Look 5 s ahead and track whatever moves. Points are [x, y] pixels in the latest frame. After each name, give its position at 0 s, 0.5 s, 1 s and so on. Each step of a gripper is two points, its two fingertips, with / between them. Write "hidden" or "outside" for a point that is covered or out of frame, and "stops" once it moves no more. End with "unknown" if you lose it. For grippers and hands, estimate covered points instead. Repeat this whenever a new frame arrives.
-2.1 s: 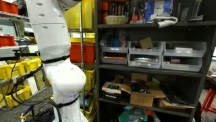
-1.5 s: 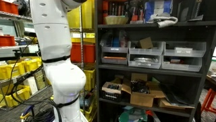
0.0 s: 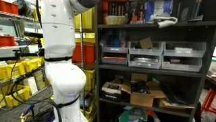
red block: [135, 18] [135, 18] [135, 18] [136, 16] [141, 10] [145, 5] [146, 14] [144, 23] [144, 30] [144, 37] [147, 37]
gripper: [140, 17]/[129, 18] [139, 17]/[129, 18] [137, 20]/[132, 20] [138, 18]/[133, 19] [144, 11]/[139, 12] [149, 6]/[143, 8] [150, 14]/[144, 17] [148, 22]/[143, 25] [146, 32]/[141, 34] [147, 38]/[141, 40] [151, 38]/[145, 41]

